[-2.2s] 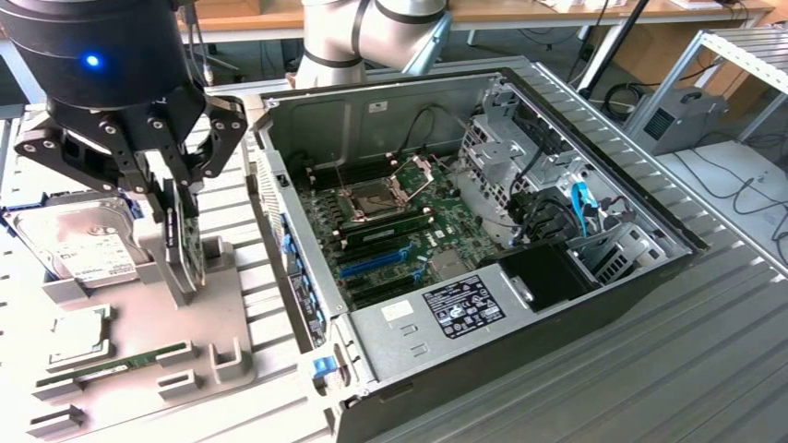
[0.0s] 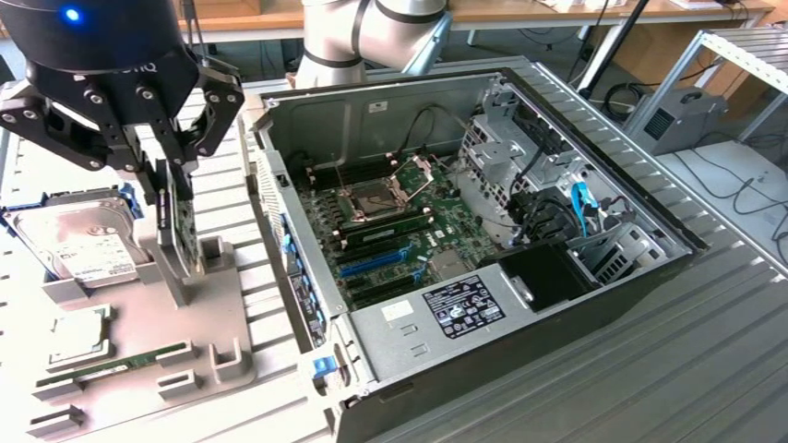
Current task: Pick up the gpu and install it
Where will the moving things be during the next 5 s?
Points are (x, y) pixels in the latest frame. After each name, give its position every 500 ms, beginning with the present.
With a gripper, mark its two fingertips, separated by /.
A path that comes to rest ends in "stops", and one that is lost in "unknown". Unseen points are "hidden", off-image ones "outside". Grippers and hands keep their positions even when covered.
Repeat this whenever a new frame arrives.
graphics card: (179, 221) (176, 217) (174, 213) (172, 208) (171, 204) (169, 199) (166, 193) (164, 188) (162, 182) (160, 177) (158, 171)
gripper: (185, 195)/(162, 199) (184, 191)/(161, 195) (182, 187)/(159, 191) (181, 183)/(157, 187) (179, 178)/(155, 182) (178, 173)/(153, 177) (176, 168)/(151, 172) (174, 163)/(148, 166) (172, 157)/(146, 160) (170, 152)/(144, 155) (168, 146)/(141, 150)

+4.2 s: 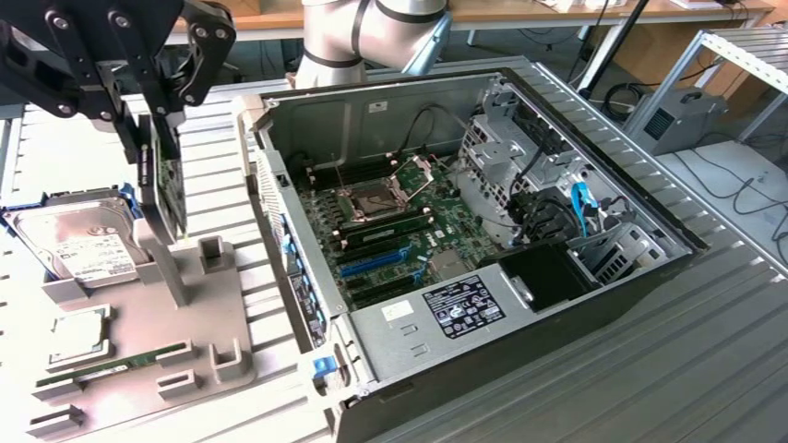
graphics card: (161, 180) (159, 174) (157, 169) (155, 164) (153, 159) (151, 152) (148, 146) (145, 139) (143, 133) (140, 126) (138, 121)
gripper: (171, 155)/(145, 158) (169, 150)/(143, 153) (167, 144)/(141, 147) (166, 138)/(138, 142) (164, 133)/(136, 136) (161, 125)/(133, 128) (159, 119)/(130, 122) (156, 112)/(127, 115) (154, 104)/(124, 107) (151, 98)/(121, 100) (149, 92)/(118, 94)

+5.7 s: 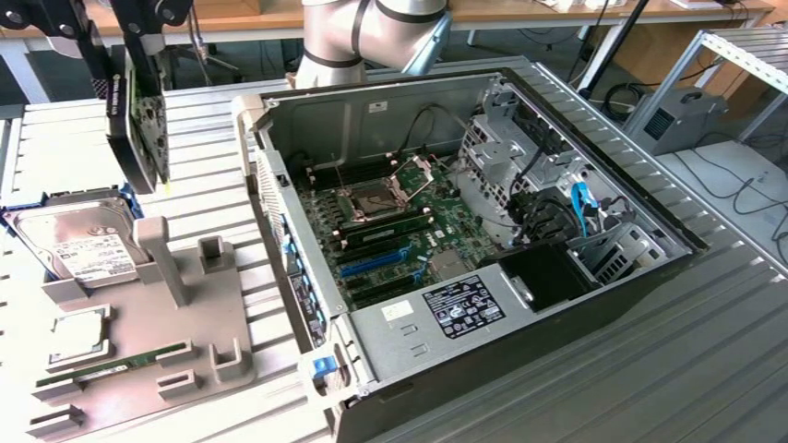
graphics card: (138, 121) (142, 124) (147, 127) (151, 130) (154, 132) (158, 134) (161, 137) (165, 140) (167, 143) stops
gripper: (149, 92)/(118, 94) (154, 95)/(123, 98) (158, 99)/(128, 101) (161, 102)/(132, 105) (165, 105)/(136, 108) (168, 108)/(139, 111) (172, 111)/(143, 114) (175, 114)/(146, 117) (176, 118)/(148, 121) (177, 121)/(149, 124) (178, 124)/(150, 127)

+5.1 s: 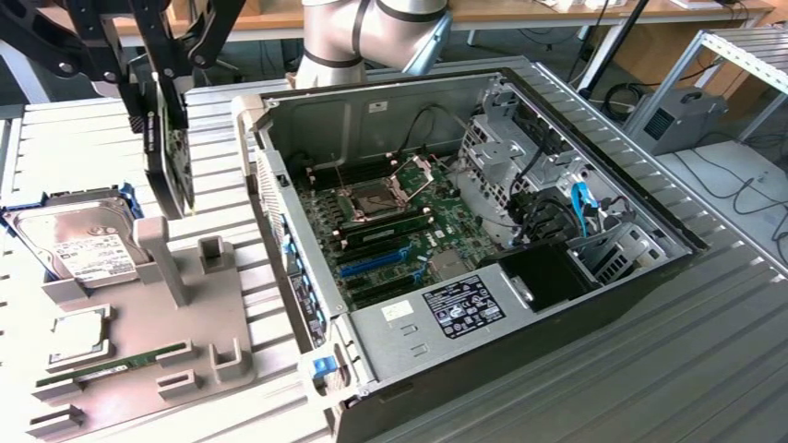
graphics card: (169, 149) (169, 150) (170, 152) (170, 154) (171, 155) (171, 157) (172, 159) (172, 160) stops
gripper: (178, 124)/(150, 127) (178, 126)/(151, 129) (179, 128)/(152, 131) (179, 130)/(152, 133) (180, 131)/(153, 135) (181, 133)/(154, 136) (181, 134)/(154, 138) stops

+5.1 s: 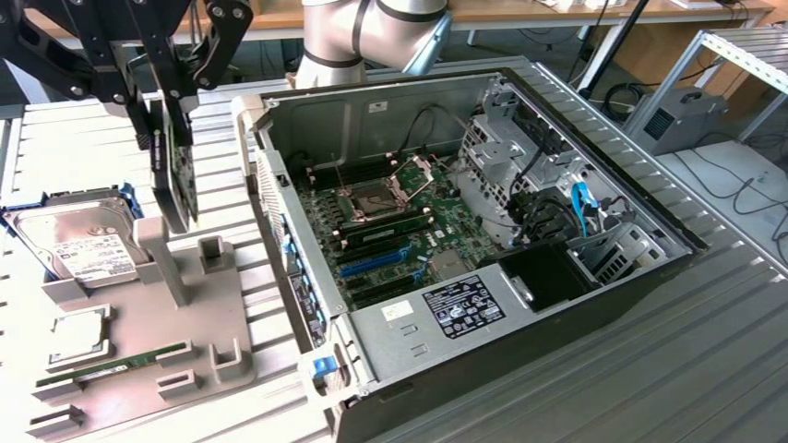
graphics card: (174, 165) (174, 168) (175, 170) (176, 173) (177, 175) (177, 177) (178, 180) (179, 182) stops
gripper: (183, 141)/(156, 144) (183, 142)/(157, 146) (184, 144)/(158, 148) (185, 147)/(159, 150) (186, 151)/(160, 154) (187, 153)/(161, 157) (188, 155)/(162, 159) (188, 157)/(163, 161) stops

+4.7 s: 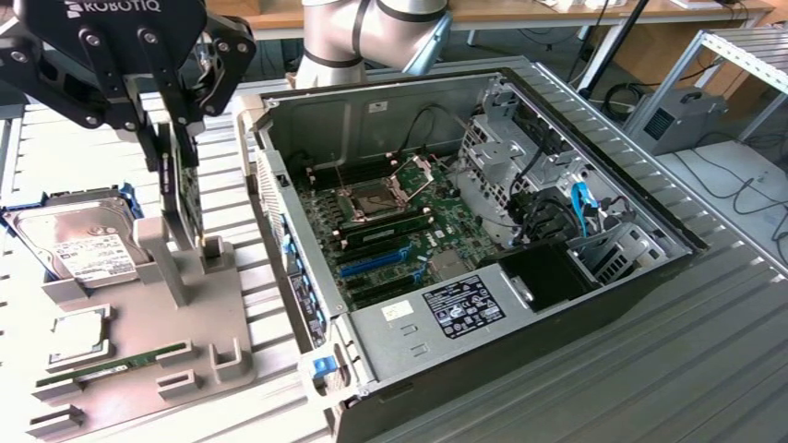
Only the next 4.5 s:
graphics card: (180, 187) (180, 189) (181, 190) (181, 192) (182, 194) (183, 196) (183, 197) (184, 200) (192, 201) (220, 199)
gripper: (189, 162)/(164, 165) (190, 163)/(165, 167) (190, 165)/(166, 169) (191, 166)/(166, 170) (191, 168)/(167, 172) (192, 170)/(167, 173) (192, 172)/(168, 175) (193, 174)/(169, 177) (194, 177)/(170, 181) (223, 176)/(200, 180)

